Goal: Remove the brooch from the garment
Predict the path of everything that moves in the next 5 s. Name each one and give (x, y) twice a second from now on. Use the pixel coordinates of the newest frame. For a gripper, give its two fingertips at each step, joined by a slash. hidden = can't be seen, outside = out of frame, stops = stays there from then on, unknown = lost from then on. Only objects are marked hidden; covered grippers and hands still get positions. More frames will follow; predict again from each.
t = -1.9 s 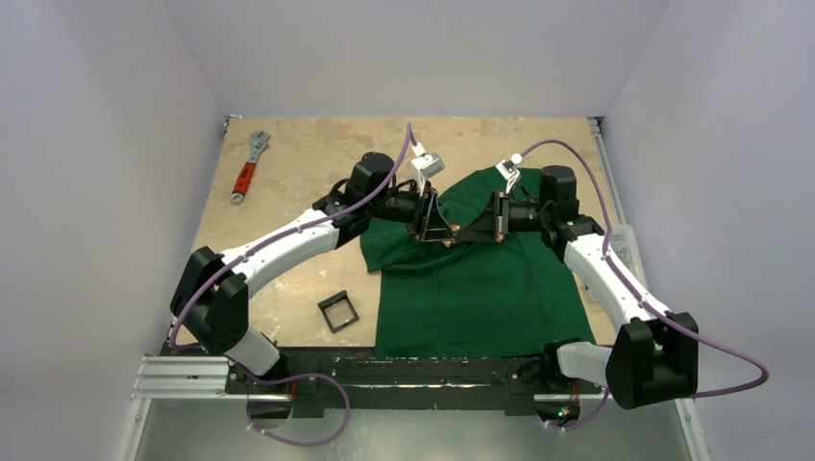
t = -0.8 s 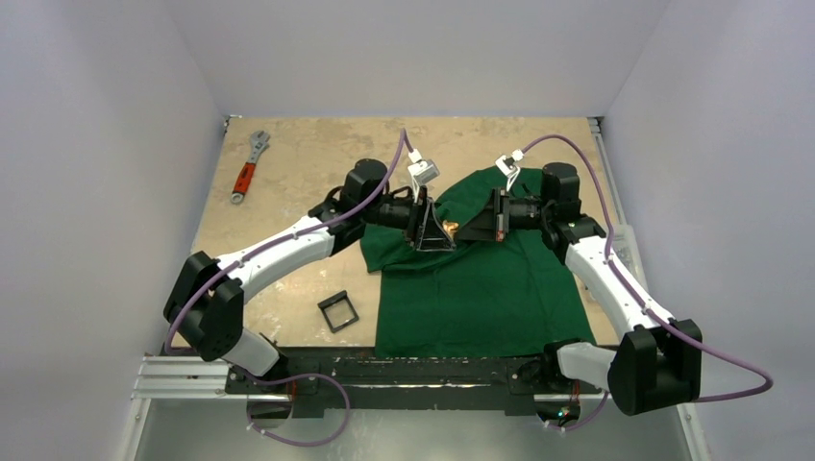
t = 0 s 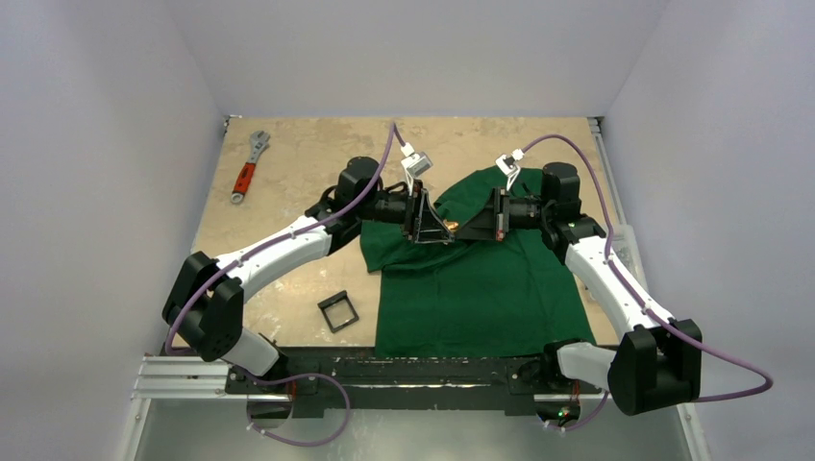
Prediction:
robot's left gripper: (450, 229)/(454, 236) (450, 228)/(452, 231) (450, 229)/(452, 232) (451, 229)/(453, 231) (453, 231)/(455, 233) (456, 234)/(457, 235) (457, 235)/(458, 238) (452, 231)/(455, 237) (447, 231)/(451, 238) (447, 227)/(447, 228) (441, 219)/(442, 219)

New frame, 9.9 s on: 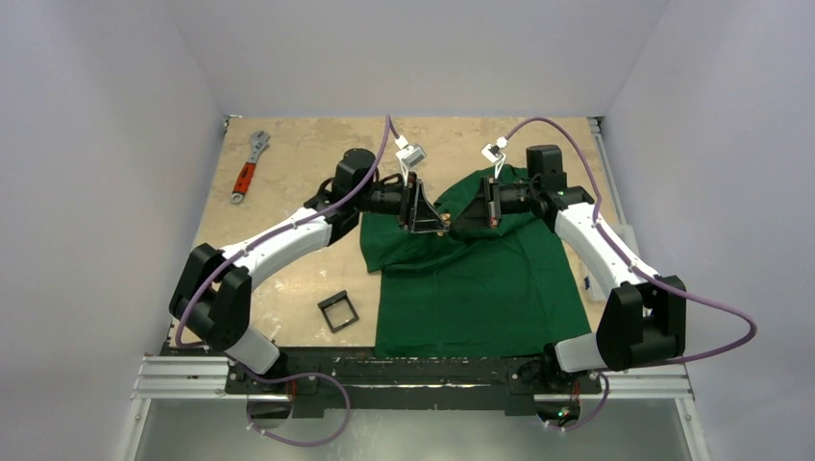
orange-gold leaf brooch: (443, 224) (443, 223) (443, 223) (443, 224) (443, 225) (442, 225) (439, 224) (433, 225) (424, 232) stops
robot's left gripper: (444, 221)/(449, 226) (445, 221)/(447, 223) (446, 223)/(448, 225) (447, 223)/(448, 224) (448, 225)/(449, 226) (447, 224)/(451, 227) (436, 212)/(441, 220) (401, 179)/(412, 195) (389, 196)/(388, 230) (411, 221)/(412, 229) (424, 222)/(424, 218)
robot's right gripper: (450, 225)/(450, 225) (451, 225)/(451, 225) (451, 226)/(451, 226) (450, 225)/(450, 225) (450, 227)/(451, 227) (450, 227)/(451, 227) (449, 225)/(449, 225) (444, 216)/(444, 216) (431, 234)/(431, 234) (432, 231)/(432, 231) (432, 225)/(432, 225)

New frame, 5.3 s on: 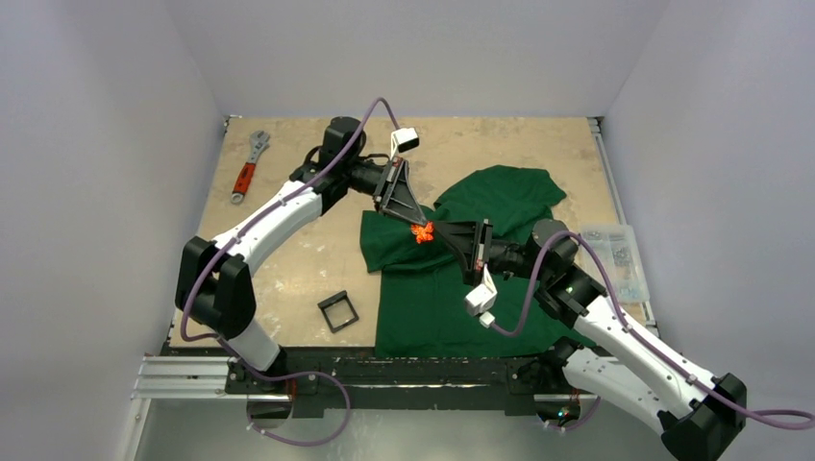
orange-gold leaf brooch: (422, 232) (413, 190) (406, 177) (407, 188) (410, 191) (410, 188) (411, 191) (412, 209) (415, 233) (414, 241) (410, 229)
robot's left gripper: (427, 223)/(427, 222) (415, 184)/(415, 184) (400, 162)/(401, 162) (397, 181)/(398, 181) (406, 176)/(406, 177) (407, 179)/(407, 179) (408, 179)/(408, 182) (383, 180)/(385, 196) (411, 224)/(411, 236) (420, 231)/(421, 237) (420, 228)/(420, 229)
robot's right gripper: (433, 225)/(433, 225) (450, 229)/(460, 191) (427, 202)/(453, 168) (405, 204)/(423, 183) (422, 209)/(428, 194) (414, 199)/(417, 188) (411, 198)/(411, 198) (419, 225)/(419, 224) (422, 243)/(422, 243) (421, 247)/(421, 246) (423, 243)/(423, 218)

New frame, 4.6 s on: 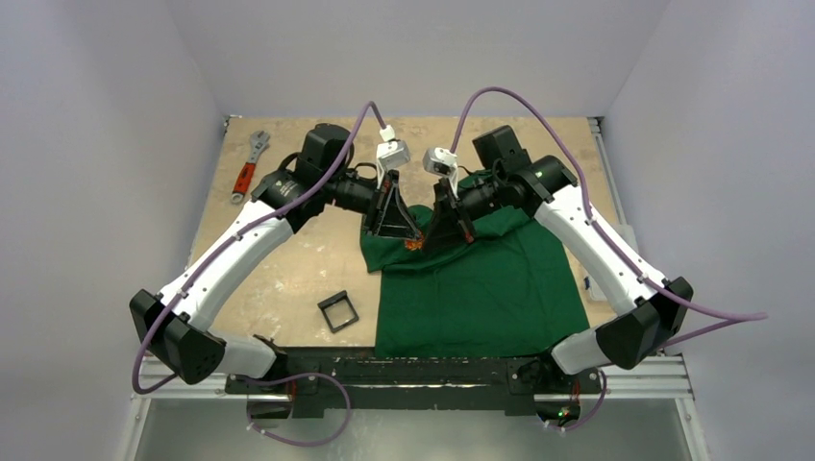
orange-gold leaf brooch: (414, 242) (409, 224) (390, 192) (390, 192) (387, 192) (388, 192) (391, 209) (377, 274) (363, 320) (348, 323) hidden
robot's left gripper: (421, 233)/(421, 236) (412, 216)/(412, 217) (390, 183)/(391, 182) (388, 184)/(389, 184) (388, 184)/(389, 183) (389, 183)/(391, 182) (356, 181)/(379, 167) (263, 186)/(289, 163) (243, 204)/(266, 174) stops
robot's right gripper: (421, 247)/(421, 247) (428, 229)/(435, 202) (410, 211)/(433, 186) (388, 209)/(411, 184) (383, 204)/(404, 183) (385, 198)/(398, 185) (389, 210)/(399, 200) (383, 296)/(389, 285) (365, 332)/(373, 321) (349, 330)/(359, 321) (343, 322)/(354, 315)

